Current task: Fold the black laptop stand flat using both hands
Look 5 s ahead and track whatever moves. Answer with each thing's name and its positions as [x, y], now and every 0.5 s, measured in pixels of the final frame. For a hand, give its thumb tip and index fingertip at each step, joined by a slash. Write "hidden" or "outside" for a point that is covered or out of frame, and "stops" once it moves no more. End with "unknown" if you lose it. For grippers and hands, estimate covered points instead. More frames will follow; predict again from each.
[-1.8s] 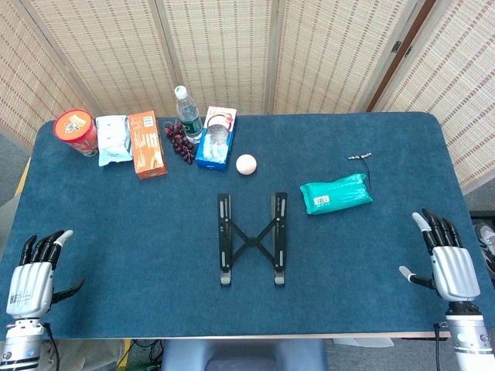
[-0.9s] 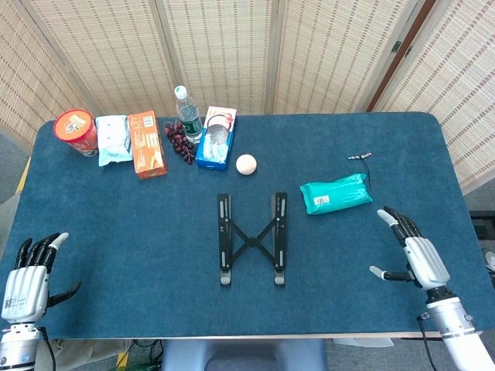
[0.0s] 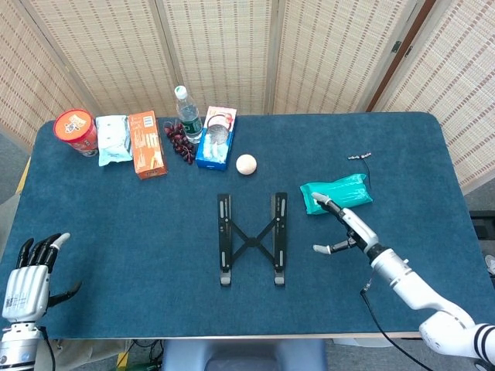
black folding laptop stand: [252, 240] [252, 240] [238, 247] [233, 252] [233, 256] stops
right robot hand: [315, 247]/[313, 195] [288, 242]/[282, 192] [272, 252]/[263, 200] [276, 277]/[258, 219] [287, 308]/[263, 247] [293, 325]/[264, 264] [293, 323]/[267, 259] [285, 314]/[262, 253] [285, 312]/[261, 250] [278, 303]/[254, 242] [273, 308]/[249, 252]

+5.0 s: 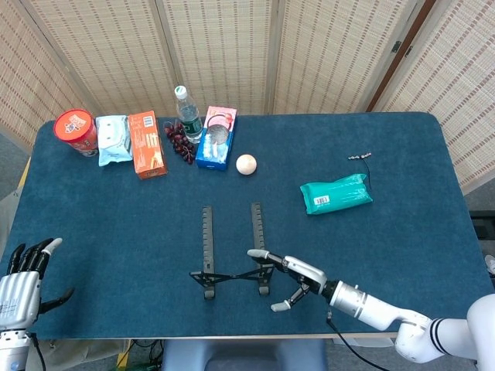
left robot hand: [73, 289]/[61, 240] [73, 289]/[62, 240] [87, 287]/[79, 237] [105, 284]/[101, 234] [139, 284]/[147, 233] [168, 283]/[183, 238] [185, 290]/[203, 245] [194, 294]/[214, 250] [198, 299]/[218, 255] [196, 297]/[216, 252] [173, 282]/[186, 232]
right robot hand: [273, 308]/[249, 252] [274, 308]/[251, 259] [282, 306]/[259, 255] [294, 305]/[272, 249] [320, 301]/[303, 238] [331, 296]/[319, 231] [338, 296]/[328, 230] [342, 294]/[333, 229] [345, 294]/[336, 228] [345, 292]/[337, 227] [331, 299]/[320, 235]

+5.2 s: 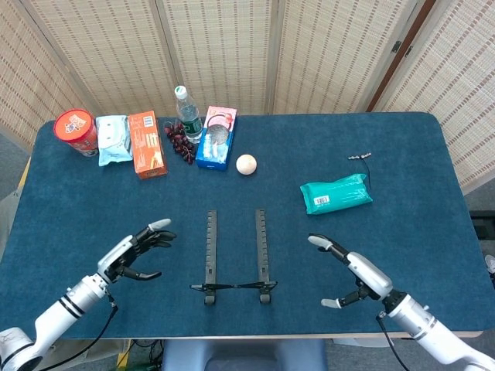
left robot hand: [160, 274]/[169, 221] [138, 266]/[141, 209] [131, 264]/[131, 206] [129, 262]/[129, 205] [138, 256]/[148, 204] [163, 249]/[175, 201] [180, 252]/[194, 206] [191, 254]/[205, 208] [196, 255]/[210, 210] [204, 257]/[218, 212] [208, 257]/[222, 211]
right robot hand: [323, 302]/[309, 239] [282, 301]/[266, 242] [274, 283]/[264, 225] [282, 254]/[284, 197] [300, 260]/[284, 211] [302, 267]/[284, 221] [289, 270]/[269, 226] [282, 268]/[258, 228] [274, 267]/[247, 230] [271, 267]/[243, 232] [265, 267]/[238, 233]

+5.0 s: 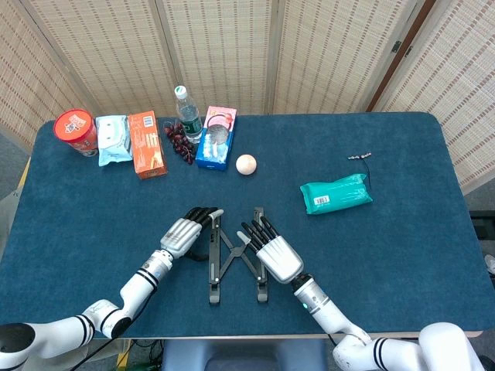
black folding laptop stand: [237, 254] [234, 254] [232, 254] [231, 254] [231, 254] [231, 254] [231, 254] [231, 254] [229, 254] stops
left robot hand: [208, 257]/[222, 211] [210, 259]/[224, 213] [208, 258]/[222, 212] [191, 253]/[202, 205] [156, 245]/[159, 194] [141, 244]/[138, 193] [136, 243]/[131, 192] [134, 242]/[129, 192] stops
right robot hand: [266, 267]/[238, 233] [256, 266]/[227, 233] [254, 265]/[224, 232] [256, 265]/[222, 232] [261, 265]/[216, 237] [258, 264]/[210, 248] [257, 266]/[210, 255] [254, 267]/[207, 257] [248, 267]/[202, 256] [242, 265]/[198, 254] [240, 258]/[198, 243]

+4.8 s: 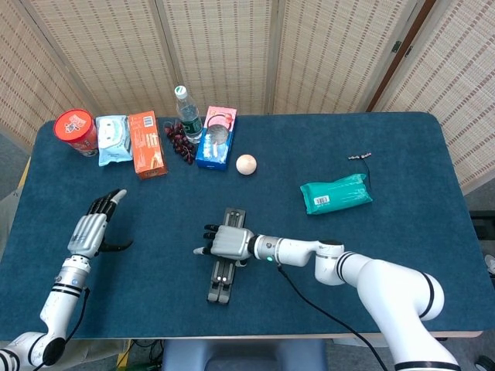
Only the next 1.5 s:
left robot hand: [131, 242]/[125, 191] [131, 241]/[126, 190] [108, 240]/[98, 186] [80, 269]/[65, 216]
right robot hand: [237, 264]/[195, 251] [244, 250]/[203, 230] [324, 227]/[307, 182] [399, 260]/[401, 209]

